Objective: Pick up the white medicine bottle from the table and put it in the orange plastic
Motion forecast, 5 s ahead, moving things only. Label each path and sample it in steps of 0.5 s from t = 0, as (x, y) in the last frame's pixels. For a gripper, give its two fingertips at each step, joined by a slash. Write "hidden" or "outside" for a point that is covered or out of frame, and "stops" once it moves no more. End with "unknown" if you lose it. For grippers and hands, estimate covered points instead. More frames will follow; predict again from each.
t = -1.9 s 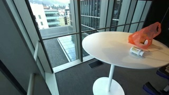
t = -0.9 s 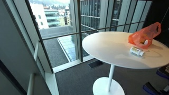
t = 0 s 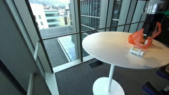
white medicine bottle: (137, 51) (137, 51) (137, 51) (137, 51) (137, 51) (137, 51) (137, 45) (142, 38) (148, 33) (154, 32) (158, 32)
gripper: (150, 37)/(145, 39) (145, 39)/(140, 42) (144, 41)/(138, 44) (139, 45)/(134, 47) (138, 48)/(132, 50) (136, 49)/(132, 51) (136, 43)/(132, 44) (142, 37)/(137, 38) (148, 32)/(143, 33) (154, 31)/(149, 31) (158, 31)/(152, 32)

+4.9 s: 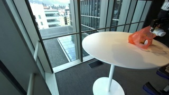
white medicine bottle: (158, 32) (156, 32) (153, 32) (149, 32) (144, 32) (140, 33) (141, 35) (141, 38) (140, 40) stops
orange plastic bag: (144, 37) (143, 37) (142, 38) (141, 38) (140, 38) (140, 39) (140, 39) (140, 39) (140, 39) (141, 38) (142, 38)
gripper: (158, 31)/(152, 32) (157, 31)/(151, 32) (154, 31)/(149, 32) (149, 31)/(144, 32) (144, 31)/(139, 31) (140, 32)/(135, 33) (140, 34)/(136, 35) (142, 35)/(136, 36) (142, 33)/(135, 35) (145, 31)/(137, 32) (144, 33)/(137, 34)

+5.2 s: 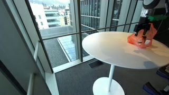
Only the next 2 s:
orange plastic bag: (142, 37) (143, 38) (144, 37) (146, 37) (148, 36)
gripper: (144, 35)/(136, 36) (142, 39)/(135, 39) (138, 41)/(136, 41) (140, 38)/(140, 39) (145, 32)/(145, 32)

